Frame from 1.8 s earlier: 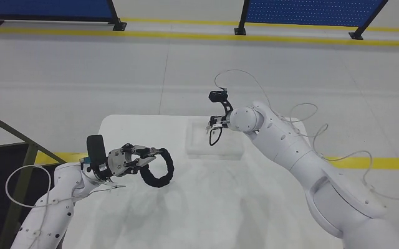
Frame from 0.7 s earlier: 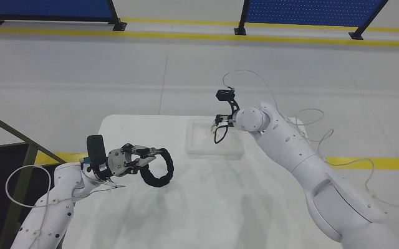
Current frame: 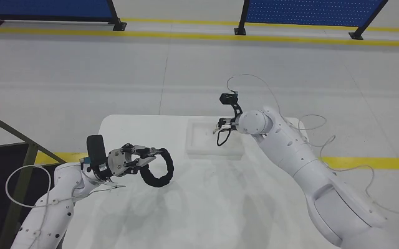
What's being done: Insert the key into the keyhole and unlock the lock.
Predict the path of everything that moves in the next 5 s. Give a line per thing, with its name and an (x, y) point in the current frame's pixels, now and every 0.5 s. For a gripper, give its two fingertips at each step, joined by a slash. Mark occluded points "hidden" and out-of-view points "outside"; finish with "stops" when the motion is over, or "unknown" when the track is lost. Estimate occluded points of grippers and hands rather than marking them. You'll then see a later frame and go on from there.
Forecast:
metal key with ring: (214, 130) (214, 130) (213, 128) (211, 127) (210, 128) (210, 128) (210, 129) (210, 128) (210, 127) (207, 125) (209, 133)
robot's right gripper: (217, 125)/(217, 125) (215, 125)/(215, 125) (213, 128)/(213, 128) (202, 124)/(222, 124) (200, 128)/(219, 129) (204, 129)/(216, 131) (207, 131)/(215, 132) (212, 130)/(212, 130) (216, 126)/(217, 126) (208, 124)/(208, 124) (208, 135)/(209, 134)

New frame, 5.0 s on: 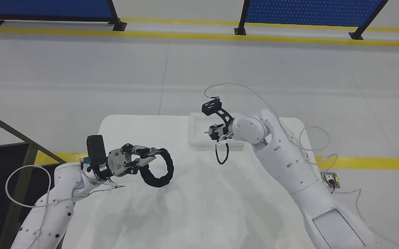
black chain lock: (156, 168) (156, 168) (156, 168) (165, 170) (176, 172) (186, 174) (189, 175) stops
metal key with ring: (209, 133) (211, 141) (213, 149) (213, 156) (213, 163) (213, 171) (213, 171) (212, 171) (210, 169) stops
robot's left gripper: (153, 147)/(154, 148) (153, 147)/(154, 148) (153, 147)/(154, 148) (153, 147)/(154, 148) (173, 150)/(173, 151) (192, 161)/(192, 162) (195, 164)/(196, 165) (195, 158)/(196, 159) stops
robot's right gripper: (208, 135)/(209, 134) (210, 148)/(211, 148) (213, 154)/(214, 154) (213, 154)/(214, 154) (216, 162)/(217, 161) (214, 174)/(215, 174) (215, 172)/(216, 172) (213, 176)/(214, 176) (210, 173)/(211, 172) stops

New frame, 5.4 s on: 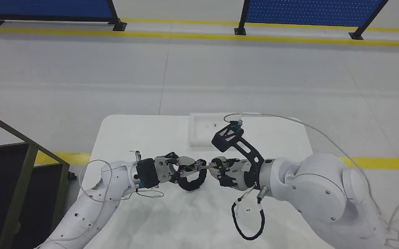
metal key with ring: (209, 167) (209, 167) (208, 166) (207, 166) (205, 166) (203, 166) (201, 166) (198, 167) (196, 162) (197, 153) (199, 149)
robot's left gripper: (197, 161)/(197, 162) (197, 161)/(197, 162) (196, 160)/(197, 161) (197, 159)/(197, 160) (198, 160)/(199, 161) (199, 161)/(199, 162) (199, 163)/(199, 164) (197, 163)/(198, 164) (192, 157)/(192, 158) (189, 150)/(190, 151) (191, 147)/(191, 148)
robot's right gripper: (209, 170)/(210, 170) (208, 170)/(208, 170) (208, 170)/(209, 170) (208, 169)/(209, 169) (207, 168)/(208, 168) (203, 172)/(203, 172) (203, 171)/(203, 171) (198, 171)/(199, 170) (193, 168)/(200, 161) (192, 176)/(214, 140) (205, 189)/(219, 141)

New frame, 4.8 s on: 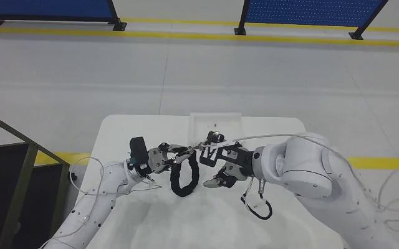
black chain lock: (185, 174) (187, 174) (190, 174) (188, 175) (189, 177) (190, 179) (193, 180) (194, 181) (195, 182) (197, 185) (196, 185)
metal key with ring: (197, 148) (201, 150) (202, 153) (200, 156) (201, 161) (204, 165) (206, 166) (205, 167) (204, 168) (203, 167) (200, 167)
robot's left gripper: (188, 146)/(188, 147) (196, 146)/(197, 147) (201, 149)/(202, 149) (199, 153)/(199, 154) (198, 157)/(198, 158) (199, 161)/(199, 162) (200, 163)/(200, 164) (201, 165)/(201, 166) (202, 166)/(202, 167) (202, 165)/(202, 166) (193, 164)/(193, 165)
robot's right gripper: (205, 189)/(219, 143) (201, 190)/(215, 141) (196, 195)/(208, 146) (204, 191)/(213, 140) (205, 191)/(210, 139) (208, 191)/(198, 143) (213, 175)/(207, 156) (207, 172)/(205, 165) (201, 171)/(201, 170) (200, 170)/(200, 169) (206, 191)/(214, 147)

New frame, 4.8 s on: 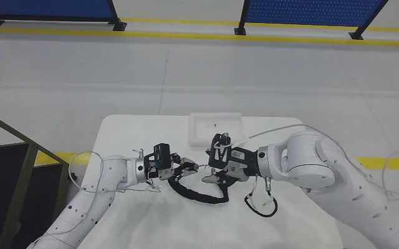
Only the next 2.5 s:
metal key with ring: (201, 166) (199, 169) (203, 182) (204, 186) stops
robot's left gripper: (197, 162)/(197, 163) (191, 165)/(192, 167) (185, 130)/(189, 168) (175, 82)/(181, 125) (168, 66)/(173, 111) (168, 66)/(173, 111)
robot's right gripper: (203, 184)/(208, 155) (206, 193)/(214, 147) (205, 174)/(212, 131) (212, 137)/(218, 95) (213, 127)/(219, 85) (213, 128)/(219, 85)

